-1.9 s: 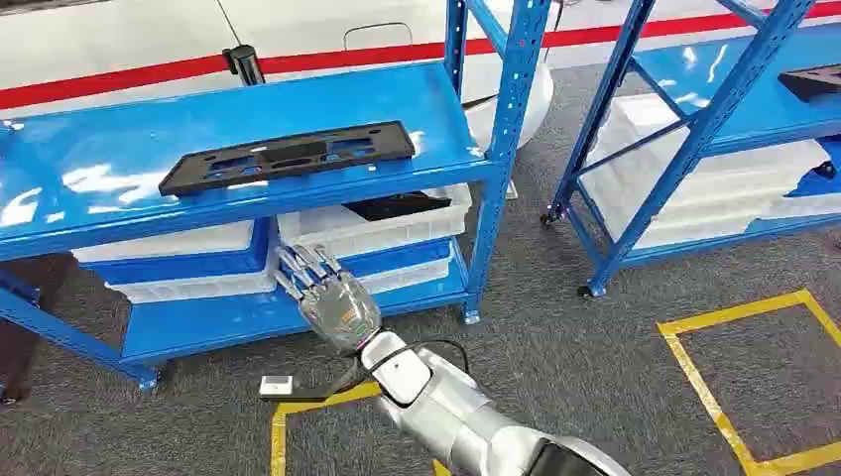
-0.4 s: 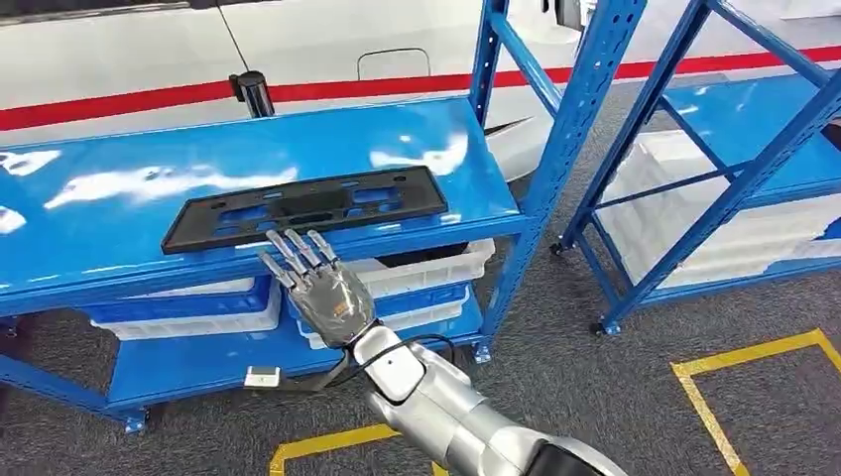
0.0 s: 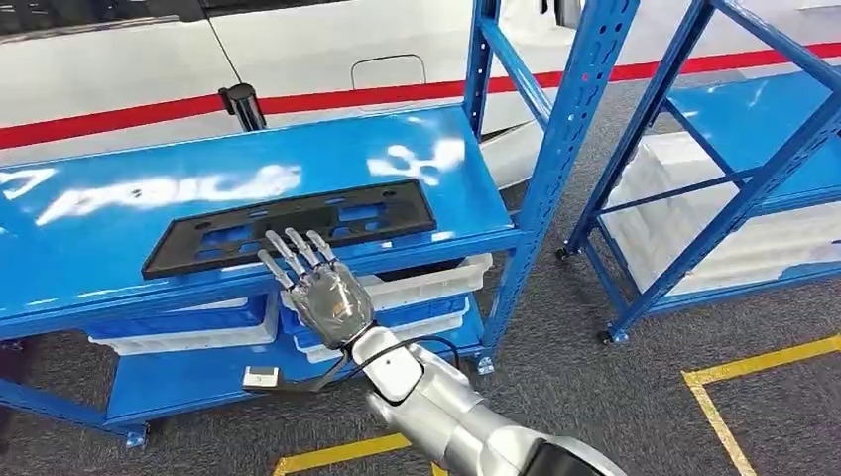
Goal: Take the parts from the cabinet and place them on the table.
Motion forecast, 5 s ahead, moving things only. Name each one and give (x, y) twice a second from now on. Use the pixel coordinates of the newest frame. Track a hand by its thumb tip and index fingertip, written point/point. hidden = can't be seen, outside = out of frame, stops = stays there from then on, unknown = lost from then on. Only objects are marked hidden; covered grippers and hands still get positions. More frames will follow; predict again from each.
black license plate holder: (293, 227) (319, 243) (310, 258) (312, 258) (312, 257) (313, 259) (325, 263) (326, 254) (298, 195) (278, 144) (272, 153)
five-fingered robot hand: (284, 281)/(259, 251) (282, 284)/(258, 255) (300, 283)/(273, 252) (310, 281)/(287, 250) (316, 278)/(295, 248) (316, 278)/(300, 262) (321, 275)/(313, 271) (322, 264)/(314, 258) (317, 229)/(318, 213) (307, 199)/(322, 177) (286, 206)/(307, 189)

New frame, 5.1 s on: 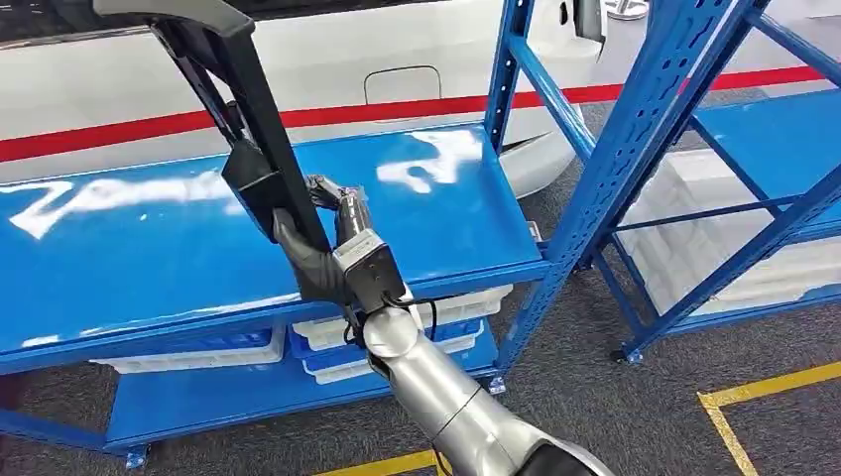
black license plate holder: (265, 155) (258, 160) (258, 163) (247, 175) (244, 181) (267, 192) (279, 192) (276, 197) (256, 223) (234, 249) (231, 255)
five-fingered robot hand: (280, 210)/(301, 192) (276, 220)/(298, 196) (279, 221)/(304, 199) (273, 234)/(297, 206) (279, 241)/(301, 210) (302, 249)/(319, 218) (313, 250)/(335, 222) (318, 259)/(335, 228) (310, 278)/(321, 249) (298, 298)/(304, 267) (298, 306)/(305, 275)

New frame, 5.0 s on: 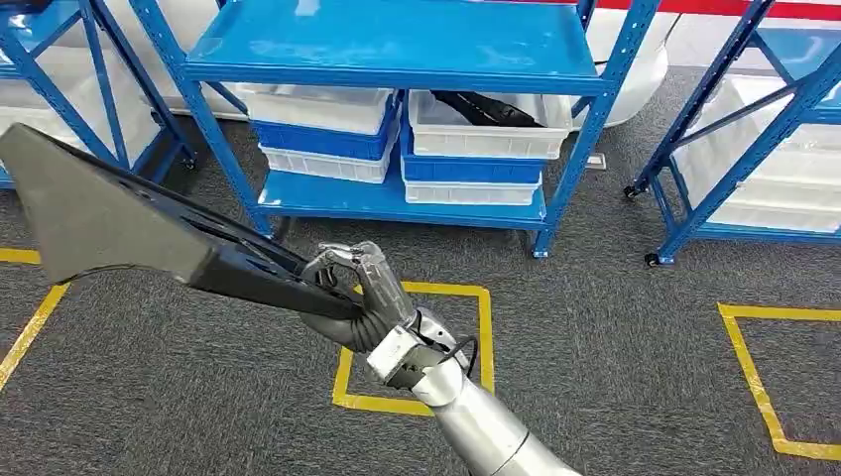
black license plate holder: (231, 255) (248, 266) (263, 301) (279, 337) (260, 320) (255, 318) (258, 316) (247, 307) (231, 300) (214, 306) (221, 308)
five-fingered robot hand: (298, 306)/(305, 275) (309, 323)/(318, 289) (317, 354)/(327, 321) (326, 385)/(335, 352) (322, 372)/(329, 333) (323, 372)/(329, 329) (323, 372)/(328, 329) (315, 363)/(320, 322) (303, 354)/(310, 317) (294, 357)/(298, 320) (303, 362)/(306, 323)
human hand on the right: outside outside outside outside outside outside outside (55, 204)/(61, 213) (136, 163)/(142, 172) (203, 132)/(207, 140) (277, 116)/(281, 121)

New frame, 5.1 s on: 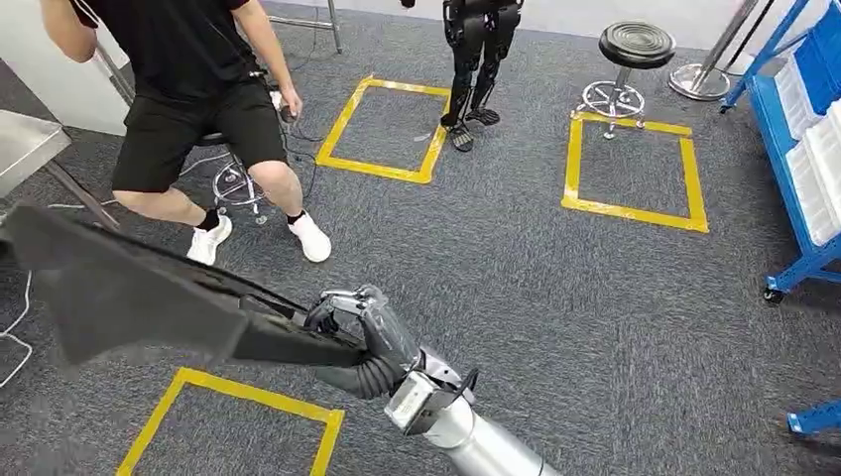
black license plate holder: (223, 308) (220, 312) (231, 322) (252, 334) (269, 344) (263, 339) (253, 327) (243, 318) (234, 310) (228, 308) (226, 312)
five-fingered robot hand: (306, 363)/(309, 323) (302, 369)/(307, 328) (304, 378)/(308, 332) (308, 389)/(311, 336) (310, 397)/(312, 339) (306, 388)/(307, 335) (305, 376)/(311, 327) (301, 365)/(308, 320) (296, 354)/(306, 312) stops
human hand on the right: (293, 113)/(297, 118) (357, 106)/(359, 114) (426, 108)/(426, 117) (499, 118)/(496, 127) (568, 130)/(563, 138) (630, 152)/(624, 160) (709, 192)/(701, 200) (736, 210)/(729, 218) (764, 229)/(756, 236) (768, 227)/(762, 233) (764, 220)/(760, 226)

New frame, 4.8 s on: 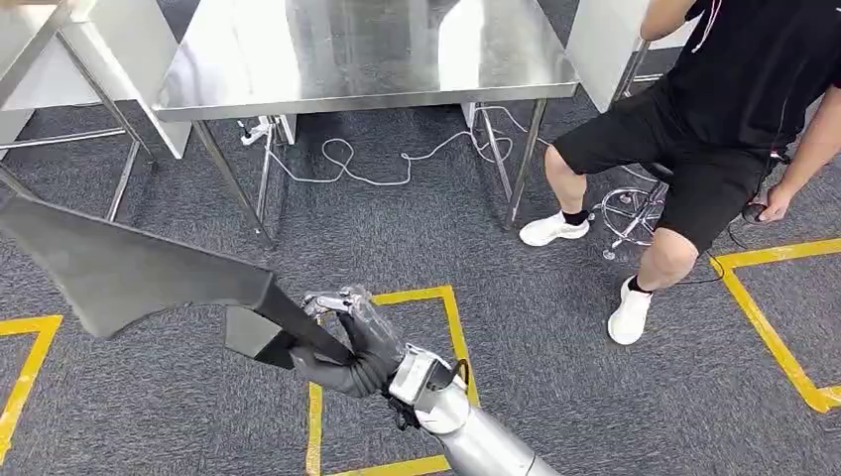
black license plate holder: (226, 310) (226, 314) (226, 318) (223, 317) (225, 317) (225, 317) (225, 316) (222, 309) (222, 314) (213, 320) (209, 323)
human hand on the left: outside outside outside outside (767, 0)/(781, 1) (765, 0)/(779, 0) (715, 0)/(729, 0) outside outside outside (657, 0)/(673, 0)
human hand on the right: (761, 217)/(757, 224) (769, 224)/(765, 230) (776, 230)/(773, 237) (770, 229)/(766, 235) (774, 249)/(771, 254) (786, 252)/(782, 258) (742, 233)/(737, 238) (687, 197)/(683, 202) (685, 202)/(680, 207) (681, 202)/(677, 208) (695, 219)/(690, 225)

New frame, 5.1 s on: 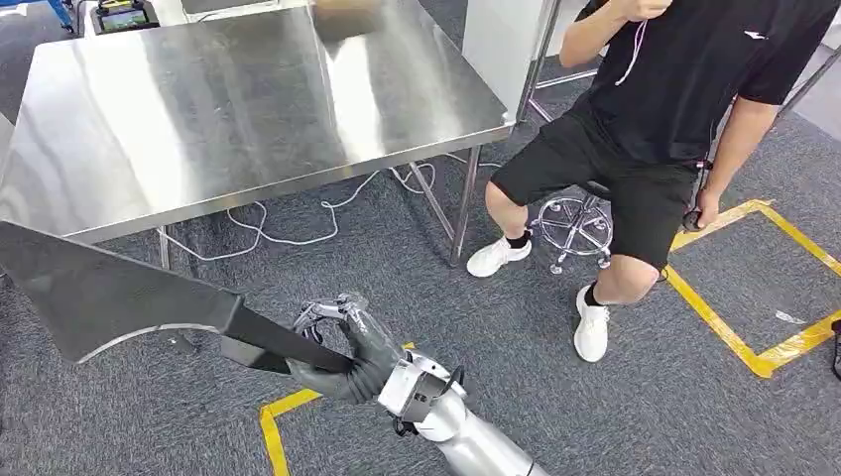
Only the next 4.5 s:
black license plate holder: (209, 323) (205, 320) (206, 321) (206, 324) (206, 328) (205, 329) (203, 328) (200, 320) (184, 300) (167, 280)
five-fingered robot hand: (286, 362)/(293, 326) (282, 358)/(290, 324) (283, 358)/(291, 325) (286, 361)/(293, 327) (288, 365)/(294, 330) (288, 367)/(293, 331) (287, 365)/(292, 331) (278, 355)/(281, 321) (251, 331)/(247, 297) (224, 307)/(213, 272)
human hand on the left: (657, 0)/(673, 0) (654, 0)/(671, 3) (699, 2)/(721, 22) (754, 20)/(769, 45) (807, 42)/(813, 68) (839, 51)/(839, 81) (839, 60)/(839, 90) (839, 63)/(839, 96) outside outside
human hand on the right: (699, 224)/(694, 229) (703, 240)/(698, 244) (724, 271)/(718, 272) (759, 308)/(753, 310) (795, 346)/(792, 350) (814, 365)/(811, 370) (815, 372)/(813, 376) (816, 379)/(815, 383) outside outside

